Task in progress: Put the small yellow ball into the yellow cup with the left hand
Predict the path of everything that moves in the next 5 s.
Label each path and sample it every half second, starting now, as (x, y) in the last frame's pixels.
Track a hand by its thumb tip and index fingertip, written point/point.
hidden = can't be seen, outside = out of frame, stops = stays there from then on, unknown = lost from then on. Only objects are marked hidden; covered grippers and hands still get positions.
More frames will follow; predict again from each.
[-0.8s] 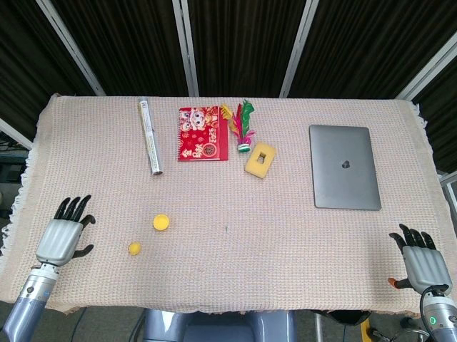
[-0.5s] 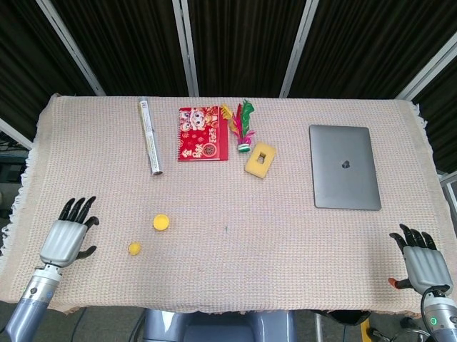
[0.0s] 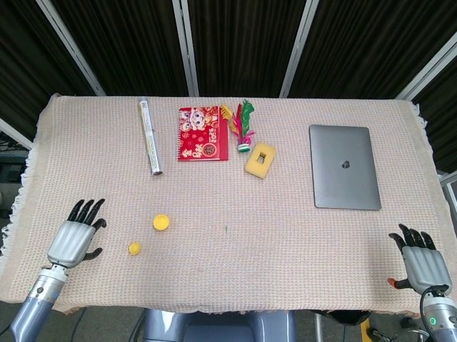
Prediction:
small yellow ball: (134, 249) (134, 249) (134, 249) (134, 249) (134, 248) (134, 247) (134, 245) (133, 237) (141, 227) (151, 225) (157, 223)
left robot hand: (101, 249)/(105, 227) (115, 256)/(119, 234) (126, 259)/(130, 238) (134, 258)/(139, 239) (138, 257)/(142, 240) (136, 255)/(137, 240) (135, 253)/(136, 239) (135, 245)/(136, 232) (143, 235)/(144, 221) (154, 232)/(155, 218) (159, 230)/(160, 217)

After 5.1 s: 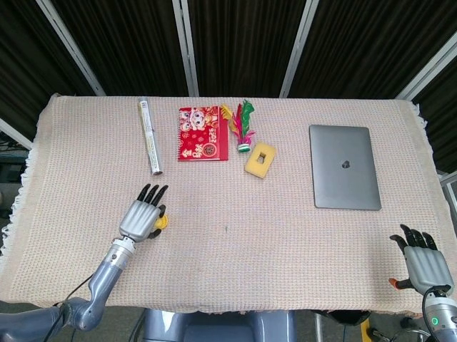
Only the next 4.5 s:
small yellow ball: (158, 223) (159, 221) (156, 219) (159, 217) (162, 215) stops
left robot hand: (160, 229)/(161, 217) (161, 228)/(161, 215) (158, 225)/(159, 212) (161, 224)/(162, 212) (164, 222)/(165, 209) (161, 220)/(163, 207) (166, 222)/(168, 209) (160, 223)/(166, 202) (134, 225)/(143, 198) (92, 252)/(103, 219)

